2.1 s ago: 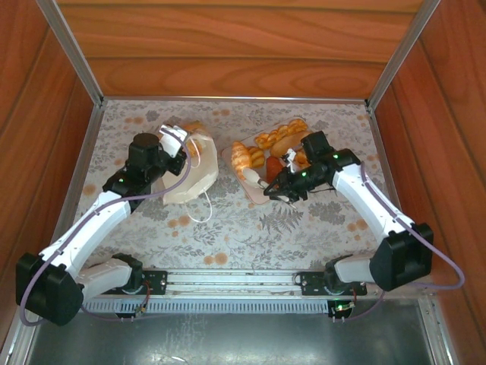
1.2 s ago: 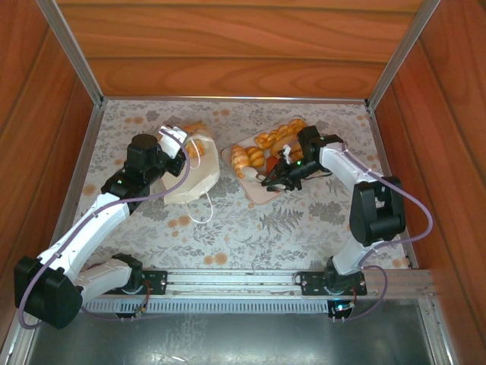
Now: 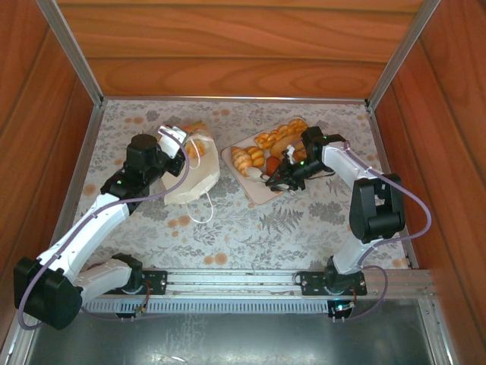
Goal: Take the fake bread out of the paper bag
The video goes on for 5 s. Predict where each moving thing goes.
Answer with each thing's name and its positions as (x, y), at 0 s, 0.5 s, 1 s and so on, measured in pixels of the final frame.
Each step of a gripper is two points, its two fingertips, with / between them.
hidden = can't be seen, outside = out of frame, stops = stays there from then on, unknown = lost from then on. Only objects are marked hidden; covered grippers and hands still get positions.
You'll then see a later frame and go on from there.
white paper bag: (188, 163) (188, 163) (188, 163) (188, 163) (188, 163) (188, 162) (188, 160) (195, 154) (193, 150) (192, 148) (192, 145)
white-tipped metal tongs: (269, 179) (268, 183) (267, 182) (270, 180) (269, 176) (268, 176) (265, 177) (234, 176) (213, 170) (203, 165) (199, 160)
robot's left gripper: (184, 143)/(184, 143) (184, 143)/(184, 143) (184, 143)/(184, 143) (184, 143)/(184, 143) (184, 143)/(184, 143) (185, 144)/(185, 144) (186, 139)/(186, 139) (199, 132)/(199, 132) (196, 127)/(196, 127) stops
robot's right gripper: (267, 185)/(271, 189) (266, 188)/(270, 192) (265, 188)/(272, 194) (267, 185)/(274, 191) (266, 180)/(273, 185) (267, 180)/(275, 185) (263, 185)/(272, 188) (231, 183)/(239, 185) (211, 179)/(219, 181) (201, 174)/(210, 177) (194, 171)/(205, 175)

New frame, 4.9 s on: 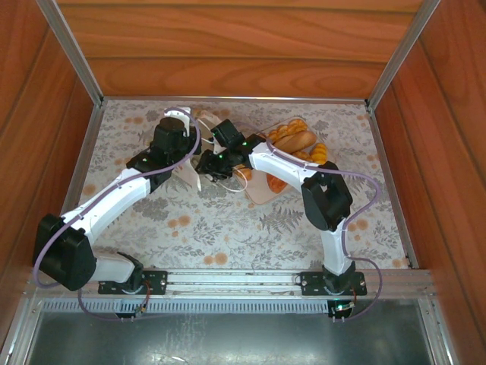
white paper bag: (192, 145) (193, 143) (194, 140) (194, 140) (193, 143) (191, 146) (190, 150) (187, 150) (184, 149) stops
white-tipped metal tongs: (199, 161) (197, 157) (195, 154) (195, 152) (202, 157) (212, 163) (222, 169) (231, 175) (248, 180) (274, 182) (277, 184)
pale striped bread roll: hidden hidden hidden hidden hidden hidden (201, 145) (204, 153) (221, 155) (252, 157) (263, 166)
robot's left gripper: (196, 128)/(196, 128) (200, 130)/(200, 130) (203, 133)/(203, 133) (201, 133)/(201, 133) (196, 135)/(196, 135) (190, 133)/(190, 133) (187, 132)/(187, 132) (186, 130)/(186, 130) (181, 128)/(181, 128) stops
robot's right gripper: (196, 172)/(206, 176) (193, 168)/(204, 173) (192, 163)/(204, 168) (194, 162)/(200, 165) (201, 166)/(207, 168) (209, 169)/(215, 171) (220, 175)/(225, 176) (228, 185)/(233, 185) (248, 191)/(254, 189) (275, 193)/(282, 191) (285, 196)/(291, 193)

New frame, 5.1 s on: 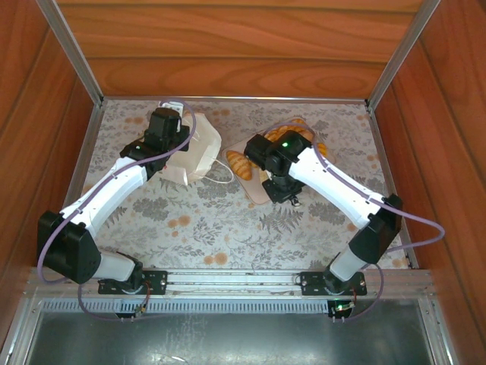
white paper bag: (183, 148) (183, 148) (183, 148) (183, 148) (184, 147) (184, 146) (184, 139) (183, 133) (186, 130) stops
white-tipped metal tongs: (276, 185) (270, 189) (265, 190) (263, 186) (261, 181) (262, 180) (280, 182) (298, 183) (304, 189) stops
pale striped bread roll: (264, 168) hidden hidden hidden hidden hidden hidden (260, 182) stops
robot's left gripper: (178, 127)/(178, 127) (177, 127)/(177, 127) (177, 127)/(177, 127) (177, 127)/(177, 127) (176, 126)/(176, 126) (177, 126)/(177, 126) (176, 126)/(176, 126) (166, 113)/(166, 113) (163, 115)/(163, 115) (168, 113)/(170, 111) (162, 115)/(173, 101)
robot's right gripper: (283, 197)/(290, 194) (278, 203)/(284, 199) (268, 208)/(279, 201) (265, 203)/(275, 197) (262, 195)/(270, 191) (261, 196)/(268, 192) (257, 187)/(265, 185) (297, 183)/(305, 184) (299, 199)/(307, 201) (298, 199)/(305, 201) (295, 196)/(302, 199)

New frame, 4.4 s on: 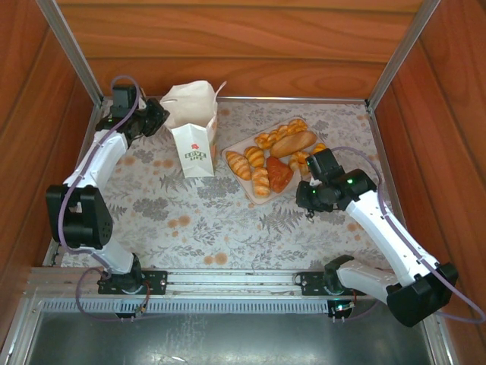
white paper bag: (191, 129) (190, 132) (188, 135) (186, 136) (183, 136) (180, 135) stops
white-tipped metal tongs: (304, 191) (303, 190) (302, 189) (302, 188) (303, 189) (303, 189) (302, 196) (297, 211) (291, 217) (286, 216) (281, 214)
tapered striped bread roll: (239, 165) (239, 165) (239, 165) (239, 165) (239, 165) (239, 165) (239, 165) (239, 165) (238, 161) (237, 154) (235, 147)
pale striped bread roll: (260, 182) (260, 182) (260, 182) (260, 182) (260, 182) (260, 182) (260, 182) (260, 182) (259, 178) (255, 172) (252, 166)
pink tray: (278, 160) (278, 160) (278, 160) (278, 160) (278, 160) (278, 160) (278, 160) (278, 160) (277, 157) (277, 152) (276, 148)
braided bread: (281, 133) (281, 133) (281, 133) (281, 133) (281, 133) (281, 133) (281, 133) (281, 133) (281, 131) (282, 127) (283, 123)
small striped croissant: (254, 157) (254, 157) (254, 157) (254, 157) (254, 157) (254, 157) (254, 157) (254, 157) (254, 153) (253, 147) (252, 141)
reddish triangular pastry: (279, 174) (279, 174) (279, 174) (279, 174) (279, 174) (279, 174) (279, 174) (279, 174) (277, 171) (274, 166) (272, 160)
pumpkin-shaped bun: (301, 163) (301, 163) (301, 163) (301, 163) (301, 163) (301, 163) (301, 163) (301, 163) (300, 161) (297, 157) (295, 154)
robot's left gripper: (168, 113)/(168, 112) (163, 115)/(173, 103) (159, 121)/(175, 103) (159, 129)/(175, 111) (154, 135)/(173, 119) (152, 131)/(171, 115) (143, 138)/(162, 122) (131, 145)/(151, 128) (117, 153)/(139, 135) (113, 156)/(137, 138) (100, 174)/(125, 154)
robot's right gripper: (298, 200)/(305, 202) (295, 197)/(302, 199) (295, 196)/(302, 198) (295, 194)/(302, 196) (293, 191)/(300, 193) (293, 188)/(300, 190) (300, 206)/(307, 208) (291, 227)/(298, 228) (283, 227)/(289, 228) (275, 219)/(282, 219) (275, 223)/(289, 222)

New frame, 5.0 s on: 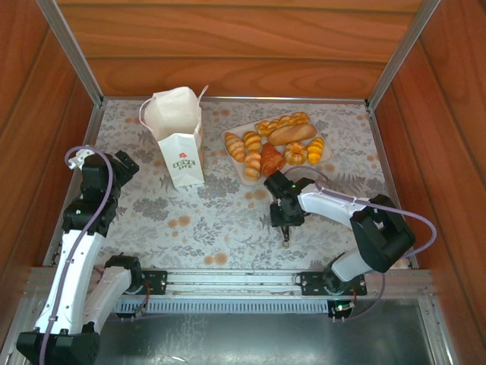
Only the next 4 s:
robot's left gripper: (101, 174)/(125, 154) (96, 179)/(120, 158) (92, 185)/(116, 163) (96, 187)/(123, 172) (115, 177)/(143, 172) (126, 166)/(153, 165) (122, 162)/(148, 159) stops
robot's right gripper: (275, 222)/(288, 222) (275, 228)/(302, 228) (290, 191)/(320, 196) (326, 171)/(353, 184) (331, 169)/(357, 181) (326, 165)/(352, 175) (322, 163)/(348, 170) (317, 160)/(342, 165) (316, 161)/(341, 165)

